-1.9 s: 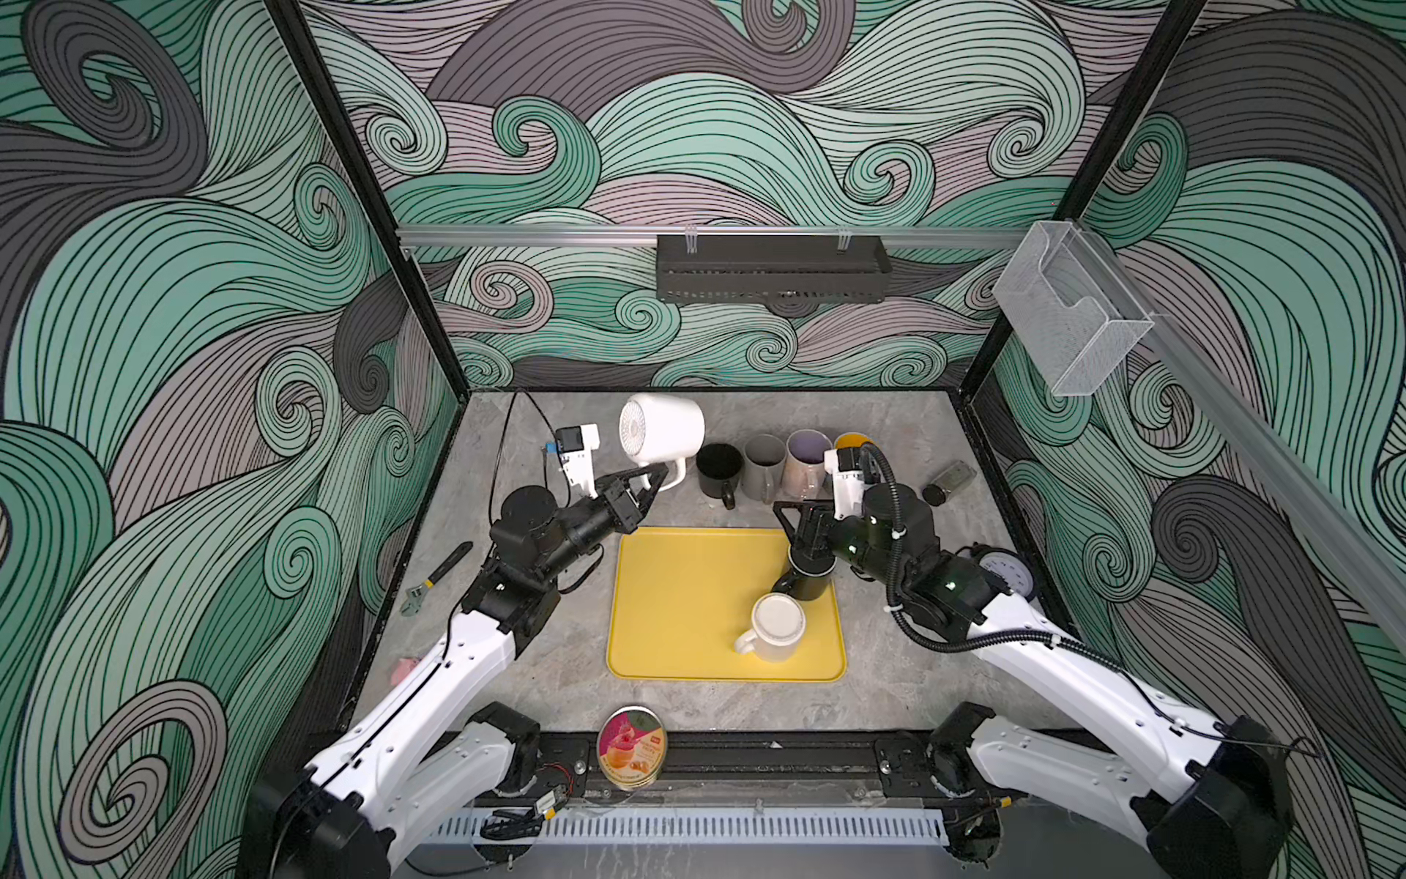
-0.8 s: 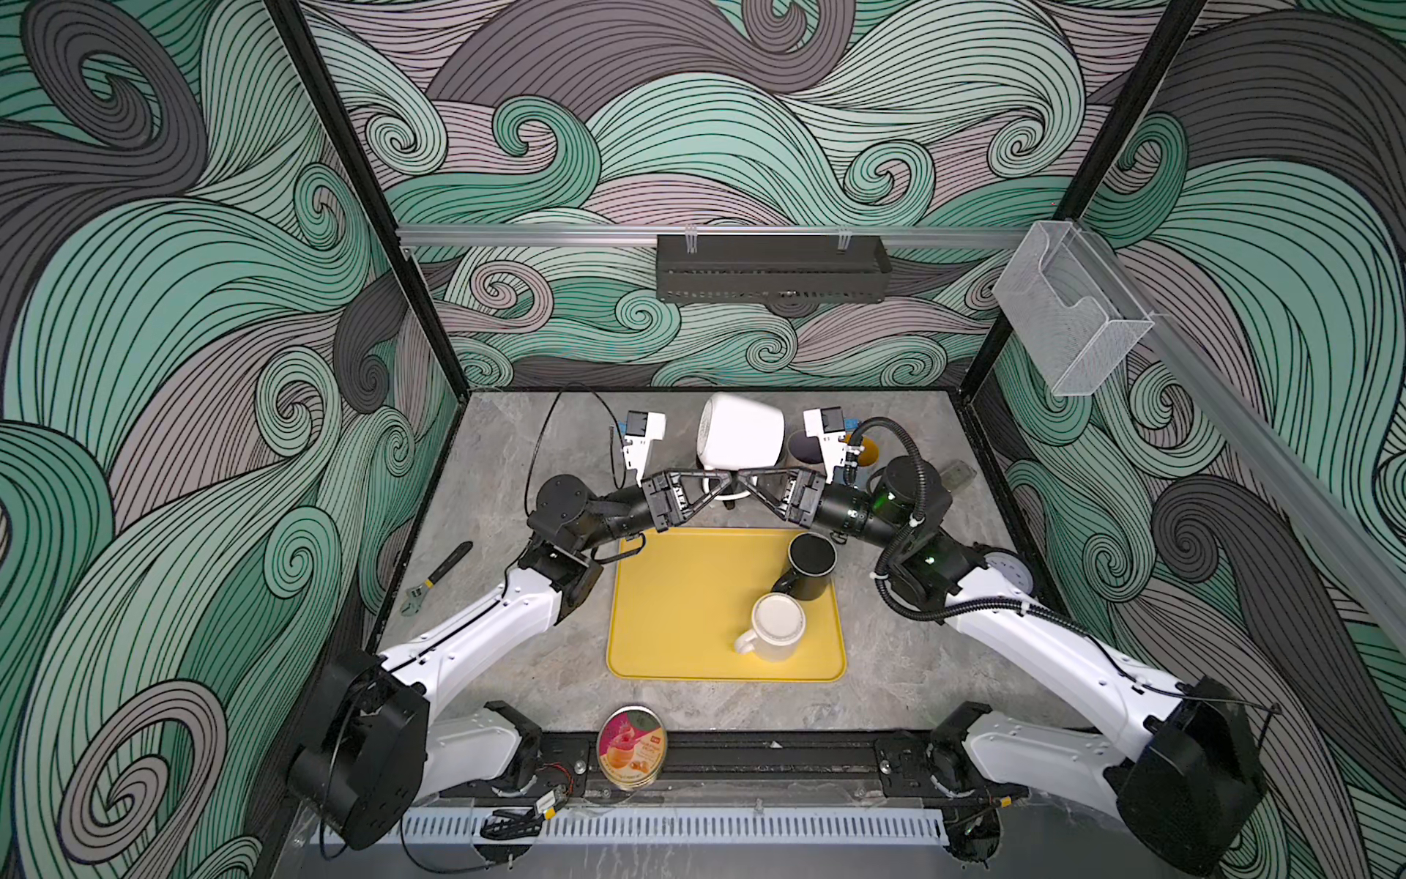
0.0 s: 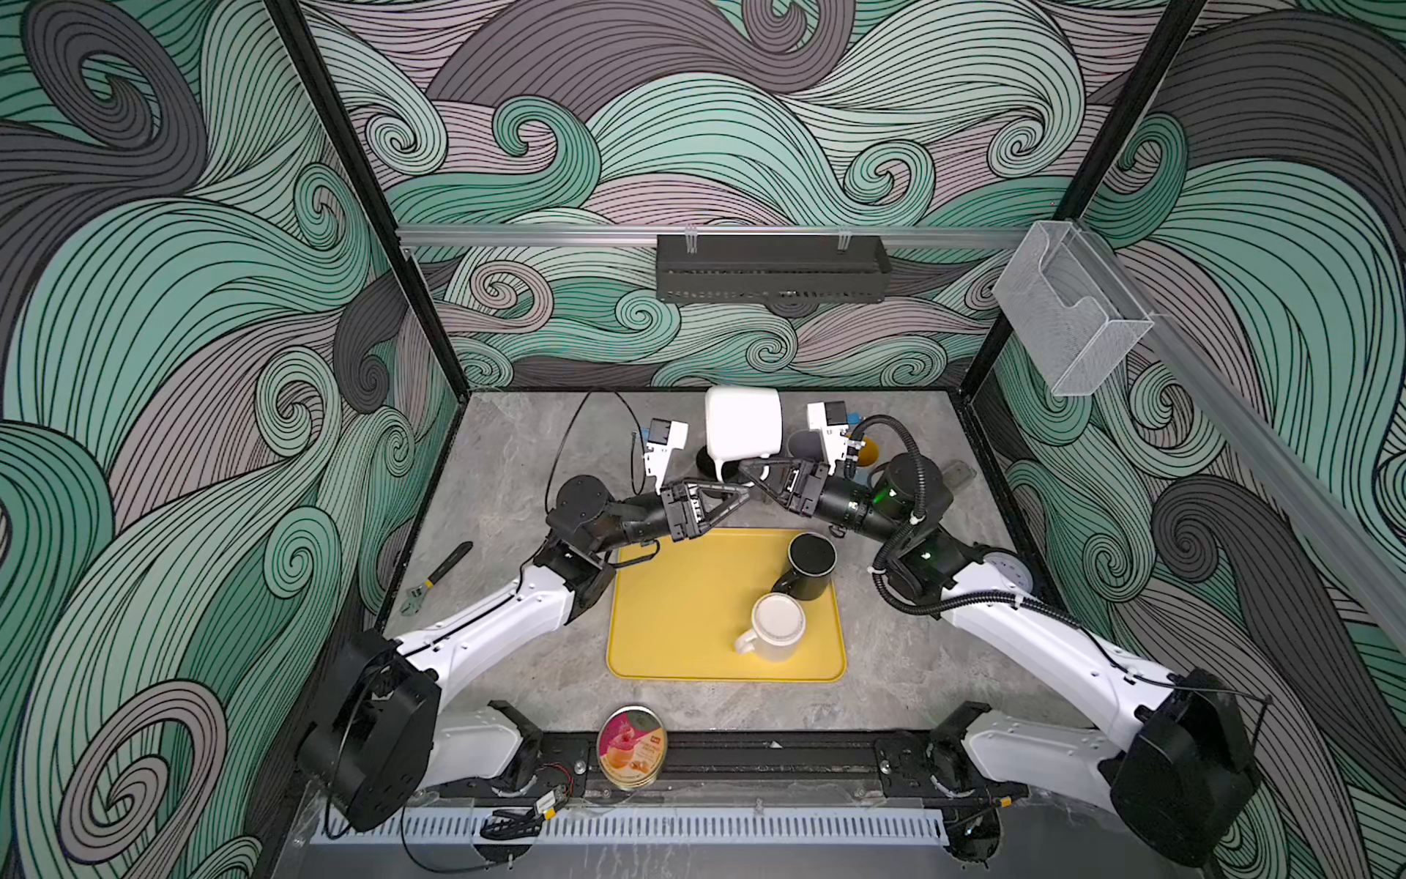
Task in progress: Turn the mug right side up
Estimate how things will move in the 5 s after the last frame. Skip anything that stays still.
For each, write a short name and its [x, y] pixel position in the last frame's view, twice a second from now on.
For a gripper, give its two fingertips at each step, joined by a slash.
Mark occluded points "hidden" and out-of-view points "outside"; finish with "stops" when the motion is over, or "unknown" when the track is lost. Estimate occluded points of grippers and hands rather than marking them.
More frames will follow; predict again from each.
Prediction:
cream white mug: [743, 426] [745, 426] [789, 433] [729, 442] [683, 440] [673, 451] hidden hidden hidden hidden hidden
robot's left gripper: [745, 490]/[749, 494] [723, 528]/[744, 537] [680, 549]/[712, 557] [670, 561]/[703, 566] [656, 565]/[689, 571] stops
robot's right gripper: [740, 464]/[741, 465] [745, 462]/[746, 463] [782, 467]/[788, 468] [734, 478]/[742, 477] [684, 470]/[693, 467] [672, 476]/[680, 473] [675, 486]/[682, 484] [679, 494]/[687, 492] [679, 493]/[687, 492] [676, 493]/[692, 492] [680, 485]/[701, 483]

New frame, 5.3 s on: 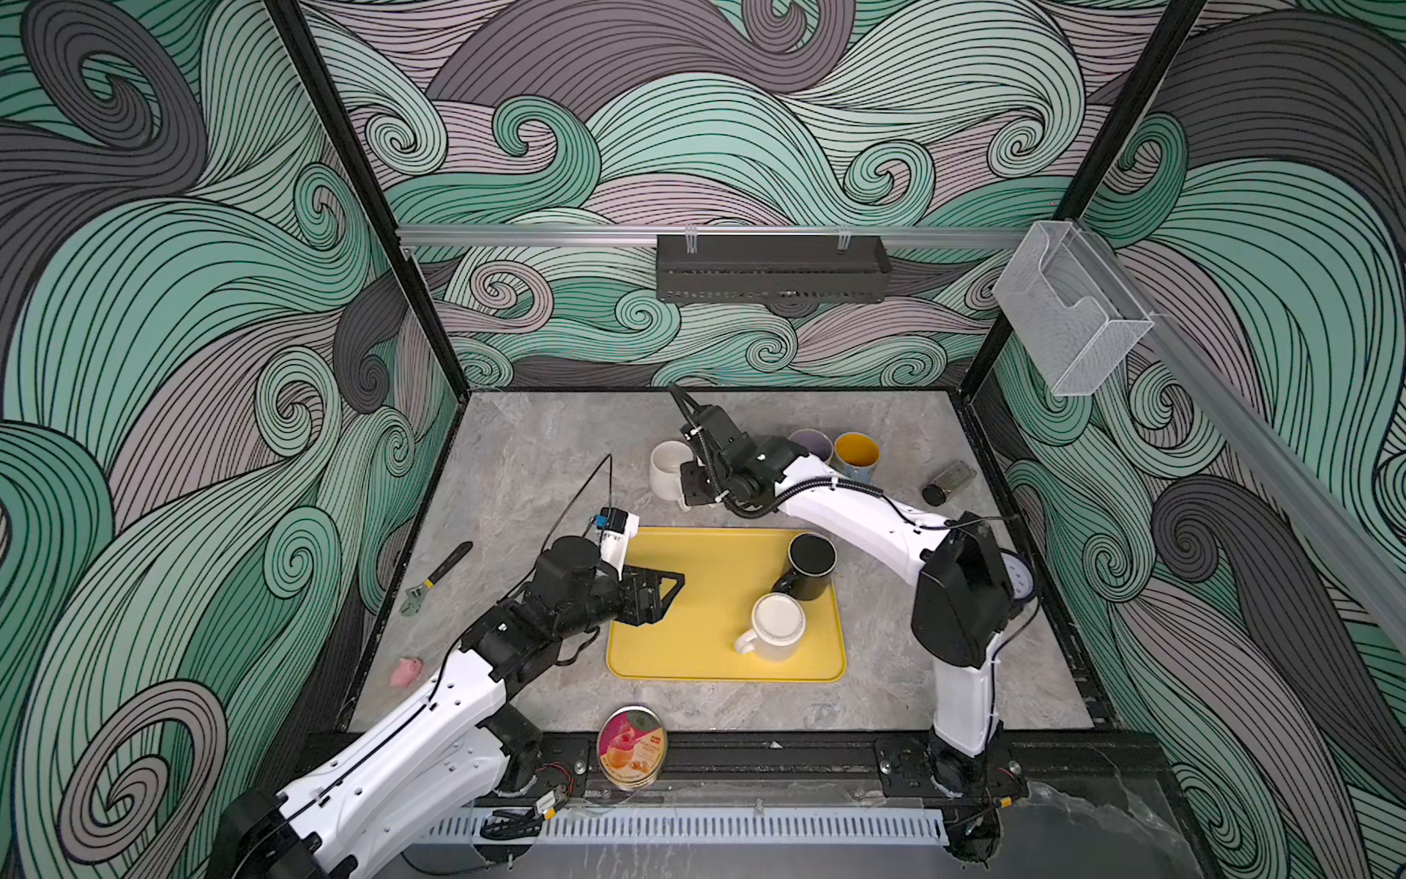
white mug with red interior: [776, 626] [776, 626] [776, 626] [776, 626] [776, 626] [776, 626] [777, 625] [778, 621] [766, 610] [706, 532] [691, 457]
robot's left gripper: [650, 575]/[684, 581] [663, 574]/[696, 582] [713, 601]/[744, 632] [738, 616]/[761, 652] [740, 627]/[756, 652] [737, 627]/[753, 650] [740, 623]/[755, 643] [745, 627]/[755, 641] [742, 629]/[748, 637] [690, 564]/[697, 569] [690, 488]/[693, 489]
robot's right gripper: [686, 484]/[707, 482] [738, 521]/[759, 517] [785, 533]/[810, 527] [791, 538]/[816, 533] [795, 541]/[820, 537] [795, 541]/[820, 536] [796, 543]/[821, 539] [798, 545]/[822, 541] [799, 542]/[823, 539] [796, 534]/[818, 533] [742, 529]/[758, 528]

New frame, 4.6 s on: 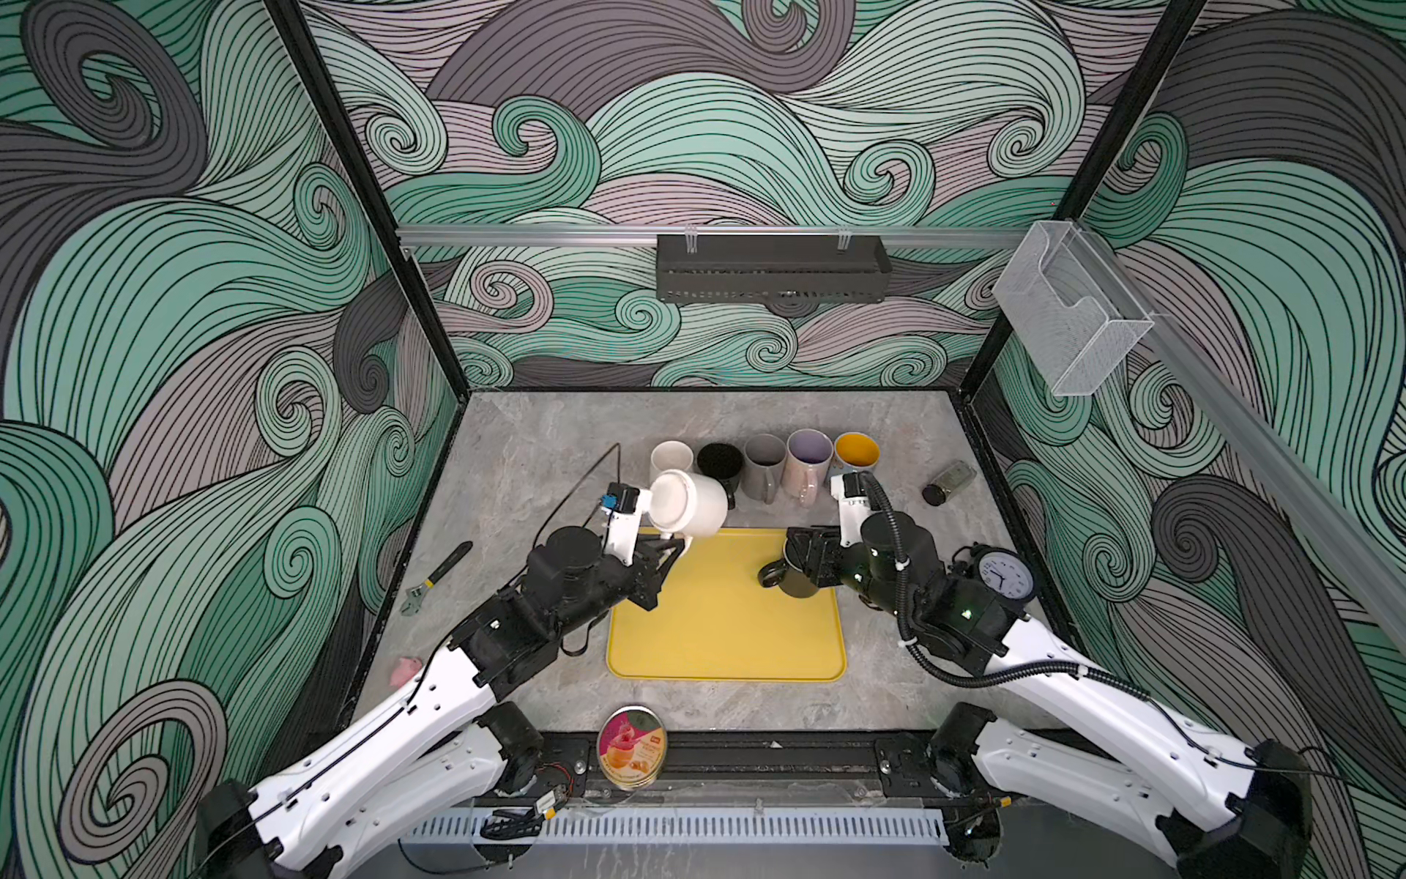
white mug with red interior: [685, 505] [693, 444] [708, 452] [713, 455] [704, 445] [701, 430] [679, 437] [653, 436] [636, 437] [625, 435] [626, 443]
robot's left gripper: [677, 541]/[684, 544] [697, 482]/[699, 482] [709, 492]/[709, 493] [714, 500]/[714, 502] [715, 489]/[716, 491] [626, 527]/[674, 528] [610, 572]/[659, 572] [613, 587]/[662, 588] stops
robot's right gripper: [788, 533]/[808, 531] [731, 526]/[744, 523] [726, 502]/[728, 497] [722, 494]/[723, 491] [712, 480]/[712, 479] [712, 465]/[715, 466] [689, 472]/[695, 472] [664, 456]/[673, 455] [645, 464]/[653, 462] [632, 458]/[640, 456] [634, 467]/[642, 465]

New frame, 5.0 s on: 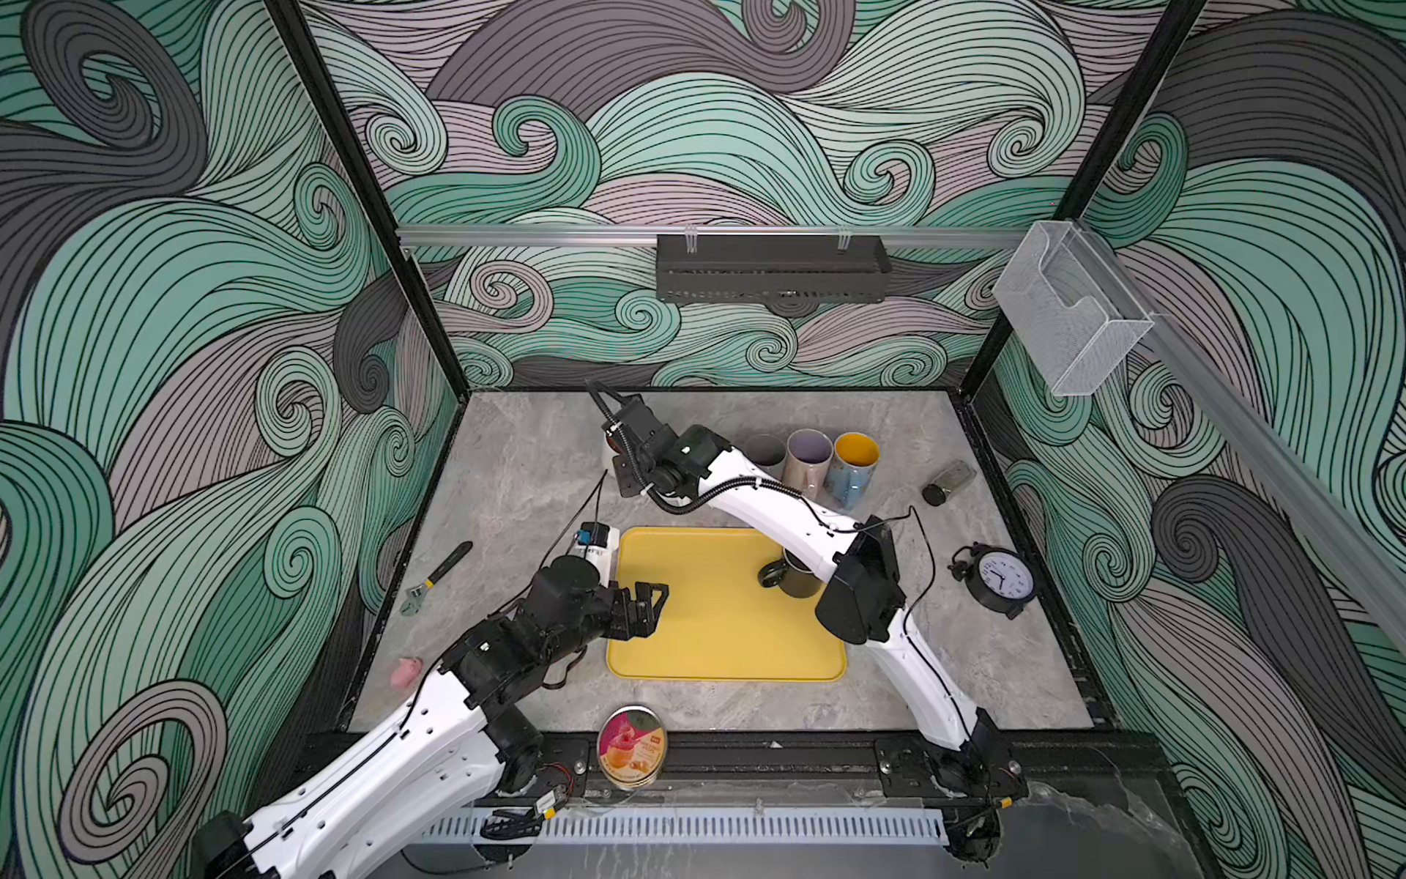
white mug with red interior: [626, 444] [628, 455] hidden hidden hidden hidden [628, 475] stops
robot's right gripper: [634, 468]/[642, 466] [637, 471]/[644, 469] [634, 479]/[642, 477] [636, 494]/[643, 492] [634, 491]/[645, 488] [631, 487]/[646, 483] [646, 457]/[670, 449] [734, 472]/[761, 476] [743, 530]/[769, 541] [755, 567]/[779, 582] [764, 565]/[786, 582]

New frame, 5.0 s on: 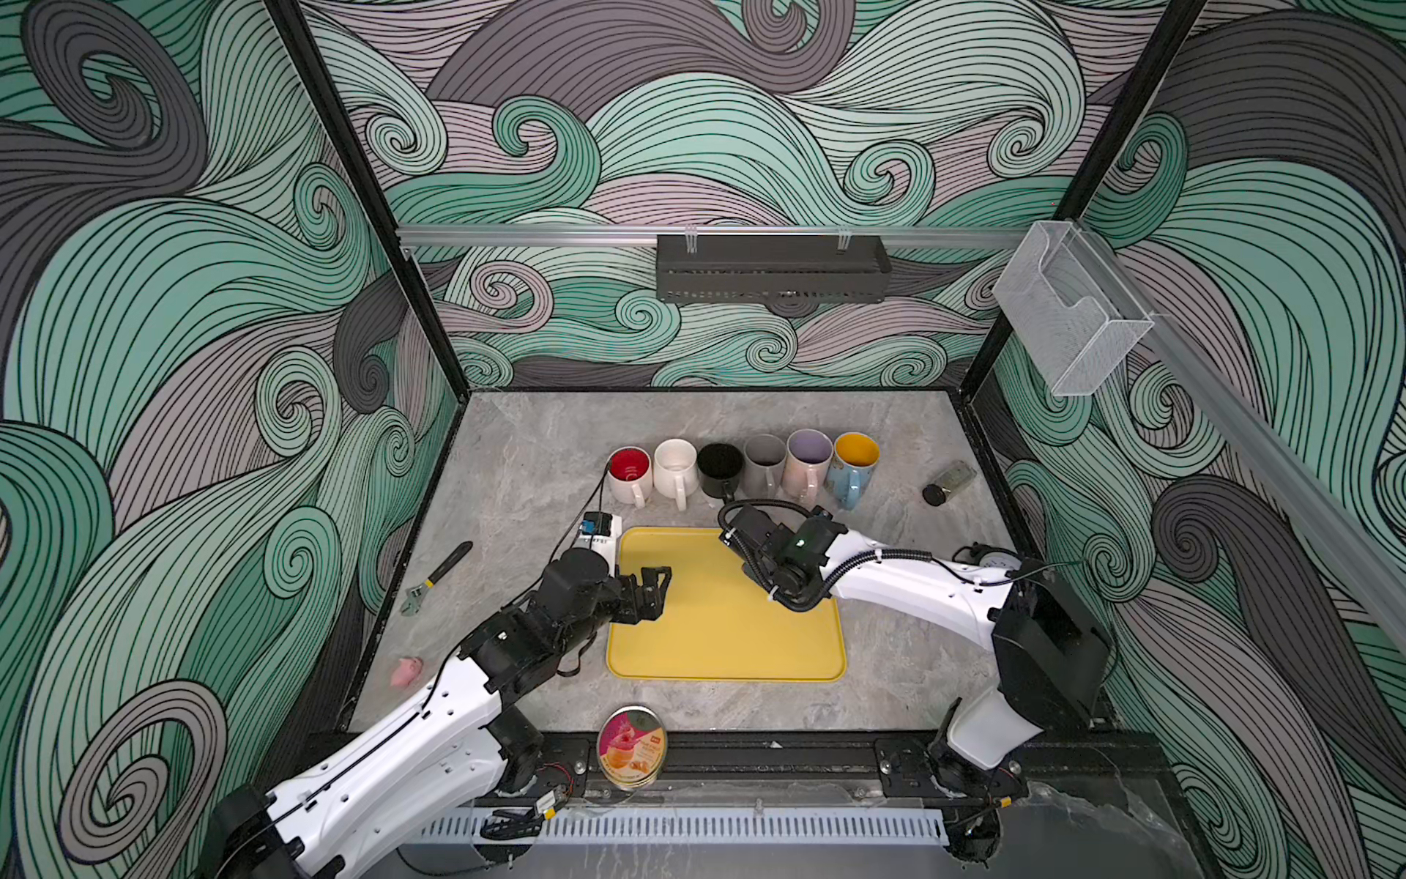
black mug: hidden hidden hidden hidden hidden [770, 523] [731, 479] [705, 454] [683, 463] [663, 464] [649, 457]
robot's left gripper: [619, 569]/[669, 572] [620, 570]/[670, 572] [620, 573]/[669, 576] [620, 577]/[670, 579] [620, 576]/[670, 578] [622, 579]/[671, 581] [642, 544]/[680, 551] [665, 509]/[675, 513] [661, 499]/[667, 499] stops
robot's right gripper: [764, 565]/[786, 582] [781, 581]/[801, 596] [791, 573]/[808, 582] [796, 568]/[804, 571] [800, 569]/[809, 570] [772, 551]/[780, 552] [738, 498]/[742, 499] [715, 482]/[715, 484] [699, 498]/[699, 499] [680, 500]/[679, 501] [671, 498]/[670, 498]

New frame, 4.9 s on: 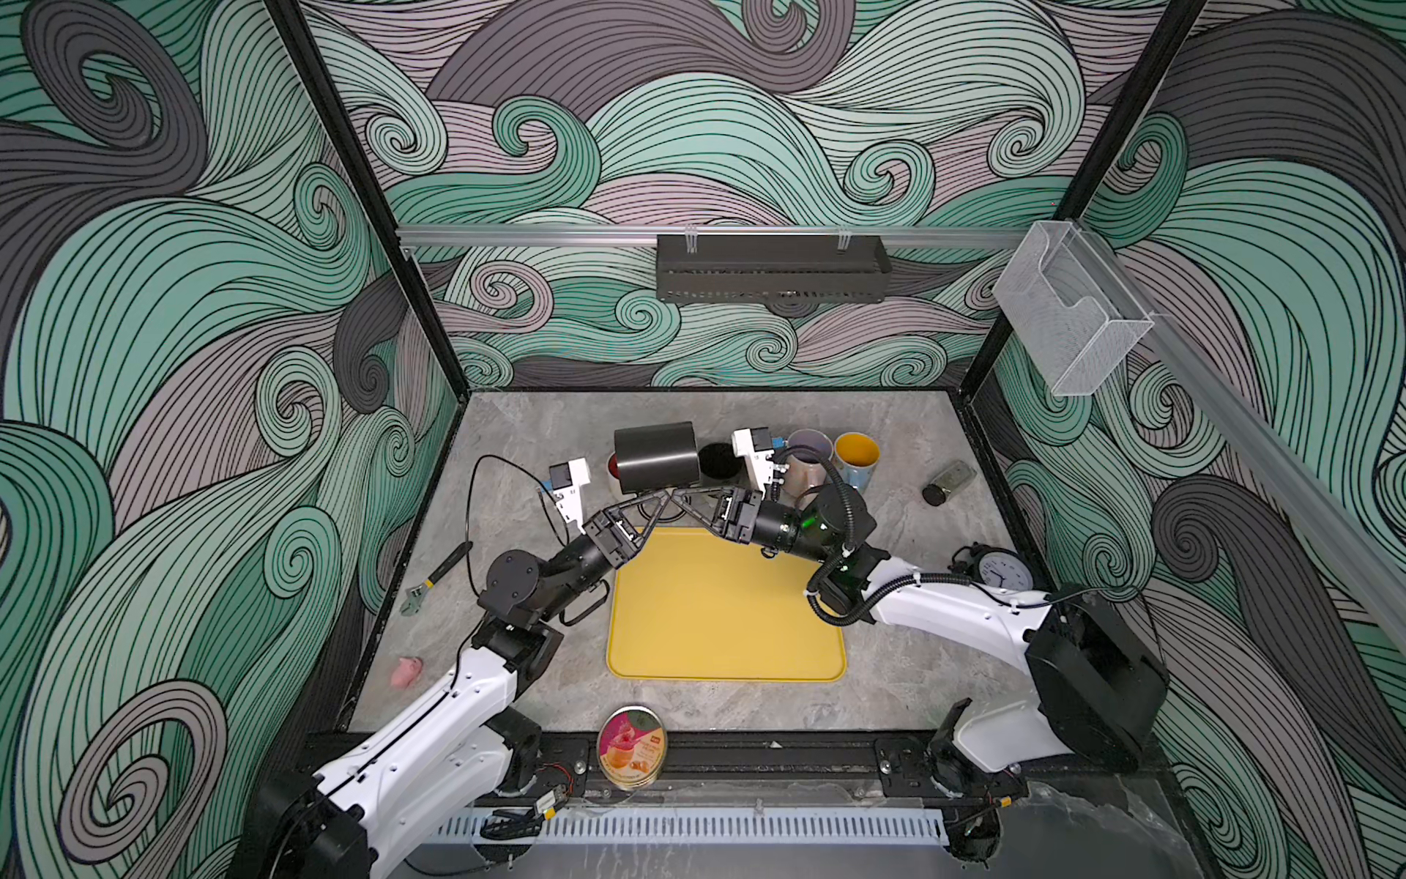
black mug: [655, 459] [613, 442] [584, 426] [573, 453] [576, 469] [579, 476] stops
robot's left gripper: [664, 493]/[665, 492] [623, 476]/[627, 475] [580, 457]/[590, 455] [569, 480]/[577, 478] [572, 490]/[580, 489] [575, 495]/[583, 493] [579, 496]/[587, 494] [582, 502]/[589, 500] [584, 499]/[605, 496] [533, 494]/[578, 484] [501, 509]/[557, 502]
robot's right gripper: [671, 498]/[671, 498] [666, 514]/[668, 516] [713, 509]/[726, 512] [732, 505]/[748, 511] [751, 506]/[767, 511] [755, 510]/[773, 515] [760, 515]/[779, 519] [763, 521]/[783, 524] [764, 523]/[786, 527] [773, 521]/[813, 522] [807, 498]/[862, 496]

